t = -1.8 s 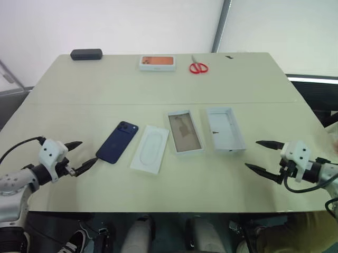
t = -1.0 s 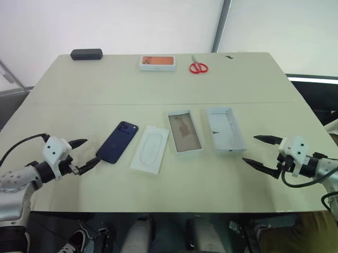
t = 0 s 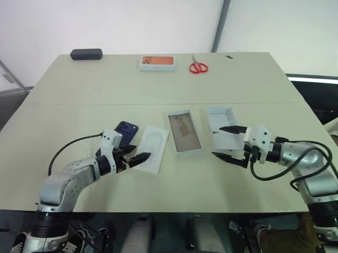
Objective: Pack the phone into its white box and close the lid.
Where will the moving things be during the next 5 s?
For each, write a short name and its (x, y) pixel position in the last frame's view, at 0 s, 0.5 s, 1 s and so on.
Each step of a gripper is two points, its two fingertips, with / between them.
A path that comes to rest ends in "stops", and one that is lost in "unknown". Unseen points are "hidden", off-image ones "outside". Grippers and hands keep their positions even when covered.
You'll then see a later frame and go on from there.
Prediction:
white insert tray: (150, 149) (152, 149) (156, 150) (153, 145) (152, 138) (151, 131) (152, 127) (154, 125) (171, 130) (174, 134) (175, 135)
white box base with brown interior: (185, 132) (185, 132) (185, 132) (185, 132) (185, 132) (186, 132) (182, 134) (175, 138) stops
left gripper: (137, 147)/(151, 154) (144, 146)/(156, 148) (147, 153)/(150, 152) (144, 148)/(147, 146) (141, 140)/(144, 139) (141, 134)/(143, 132) (141, 130)/(144, 129) (143, 129)/(146, 127) (160, 133)/(163, 132) (167, 132)/(171, 130) (164, 128)/(167, 125)
right gripper: (219, 129)/(211, 152) (219, 126)/(210, 150) (217, 125)/(209, 149) (206, 127)/(198, 151) (192, 131)/(187, 156) (185, 146)/(183, 155) (177, 148)/(176, 159) (168, 142)/(165, 165) (196, 131)/(192, 151) (195, 122)/(190, 142) (180, 119)/(177, 127)

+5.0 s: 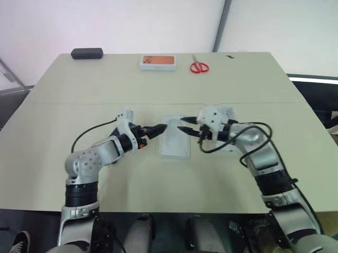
dark blue phone: (117, 142) (117, 142) (117, 142) (117, 142) (116, 143) (113, 143) (113, 143) (116, 145) (119, 148) (123, 149) (125, 150)
left gripper: (164, 128)/(167, 125) (146, 123)/(149, 121) (145, 124)/(149, 122) (145, 125)/(148, 123) (125, 126)/(129, 123) (110, 133)/(114, 131) (109, 139)/(114, 137) (111, 143)/(119, 140) (112, 147)/(121, 144) (114, 150)/(124, 147) (115, 150)/(126, 148)
right gripper: (180, 119)/(177, 127) (171, 136)/(171, 138) (169, 146)/(169, 147) (170, 136)/(170, 138) (163, 125)/(164, 126) (142, 131)/(143, 133) (129, 139)/(129, 141) (129, 140)/(129, 143) (131, 141)/(131, 143) (133, 141)/(133, 144) (136, 143)/(136, 145)

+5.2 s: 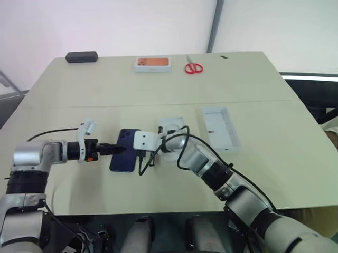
dark blue phone: (126, 150) (127, 151) (127, 149) (124, 150) (123, 150) (123, 150) (125, 149) (123, 146) (126, 142) (131, 144) (133, 144)
left gripper: (116, 151)/(126, 149) (118, 148)/(128, 146) (130, 149)/(138, 147) (130, 149)/(138, 147) (126, 149)/(133, 147) (124, 151)/(130, 149) (127, 155)/(130, 154) (126, 152)/(129, 150) (132, 148)/(135, 146) (136, 150)/(139, 148) (138, 150)/(141, 148)
right gripper: (137, 144)/(137, 146) (138, 144)/(138, 147) (138, 144)/(138, 147) (135, 145)/(135, 147) (135, 145)/(135, 148) (135, 145)/(135, 147) (135, 145)/(135, 147) (147, 139)/(144, 151) (165, 141)/(163, 160) (175, 153)/(176, 170) (175, 157)/(175, 168)

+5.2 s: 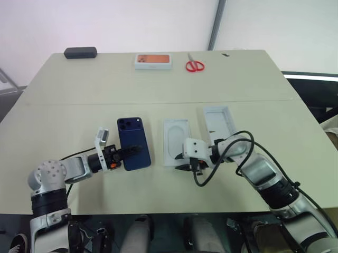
dark blue phone: (134, 144) (139, 140) (145, 143) (167, 147) (171, 147) (173, 148) (175, 149) (174, 149) (174, 150) (180, 146) (185, 143)
white insert tray: (177, 141) (171, 149) (172, 149) (175, 149) (174, 148) (174, 149) (174, 149) (174, 149) (174, 150) (180, 146) (185, 143)
white box base with brown interior: (177, 143) (171, 151) (172, 151) (175, 150) (174, 150) (174, 150) (174, 151) (174, 151) (174, 151) (180, 147) (185, 144)
white box lid: (221, 129) (221, 129) (222, 129) (225, 130) (225, 130) (225, 130) (225, 130) (225, 130) (225, 130) (227, 128) (229, 126)
left gripper: (139, 150)/(142, 148) (144, 145)/(147, 143) (150, 149)/(153, 147) (171, 153)/(174, 152) (177, 150)/(183, 148) (176, 150)/(185, 148) (169, 153)/(183, 152) (157, 148)/(165, 147) (142, 146)/(144, 145) (156, 145)/(158, 146) (168, 142)/(170, 143)
right gripper: (174, 159)/(175, 168) (167, 165)/(168, 176) (174, 149)/(172, 173) (198, 135)/(194, 158) (196, 135)/(191, 158) (193, 134)/(188, 157) (191, 132)/(186, 155) (190, 133)/(186, 153) (191, 138)/(189, 148) (195, 139)/(194, 143) (199, 139)/(199, 140)

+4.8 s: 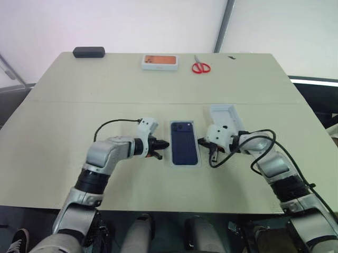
dark blue phone: (184, 143) (186, 141) (188, 138) (190, 137) (190, 137) (190, 137) (190, 137) (190, 137) (189, 136) stops
white insert tray: (184, 144) (186, 141) (188, 139) (190, 137) (190, 137) (190, 137) (190, 137) (190, 137) (189, 137) stops
white box base with brown interior: (184, 144) (186, 142) (188, 140) (190, 138) (190, 138) (190, 138) (190, 138) (190, 138) (189, 137) stops
white box lid: (229, 126) (229, 125) (229, 123) (229, 122) (229, 122) (229, 122) (229, 122) (223, 119) (206, 114) (185, 108) (172, 112)
left gripper: (168, 144)/(170, 144) (167, 140)/(169, 140) (166, 135)/(168, 136) (164, 130)/(165, 131) (160, 120)/(171, 132) (159, 117)/(170, 133) (152, 116)/(163, 135) (152, 111)/(165, 128) (151, 109)/(163, 125) (149, 105)/(162, 121) (143, 113)/(147, 119)
right gripper: (198, 140)/(198, 141) (201, 136)/(201, 138) (204, 133)/(204, 134) (209, 129)/(209, 130) (208, 124)/(205, 125) (211, 132)/(204, 133) (212, 132)/(206, 133) (214, 132)/(210, 135) (199, 127)/(195, 127) (181, 122)/(178, 122) (170, 126)/(167, 124)

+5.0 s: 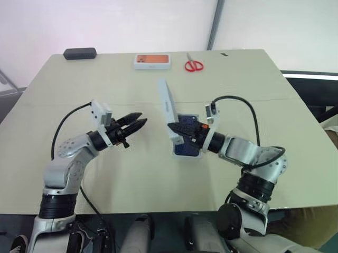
white box lid: (172, 112) (161, 117) (159, 122) (165, 129) (173, 132) (180, 134) (180, 134) (181, 134) (183, 134) (186, 134) (190, 134)
left gripper: (143, 113)/(147, 119) (142, 112)/(144, 114) (147, 118)/(148, 120) (151, 127)/(153, 129) (155, 124)/(156, 126) (158, 122)/(160, 123) (161, 122)/(162, 123) (173, 124)/(174, 125) (173, 126)/(174, 127) (175, 129)/(176, 130) (176, 132)/(177, 133)
right gripper: (170, 126)/(167, 124) (160, 132)/(156, 131) (159, 132)/(155, 131) (170, 131)/(166, 131) (187, 122)/(183, 123) (204, 112)/(201, 116) (202, 121)/(200, 122) (202, 124)/(201, 125) (203, 125)/(201, 126) (205, 125)/(203, 127) (206, 125)/(205, 127)

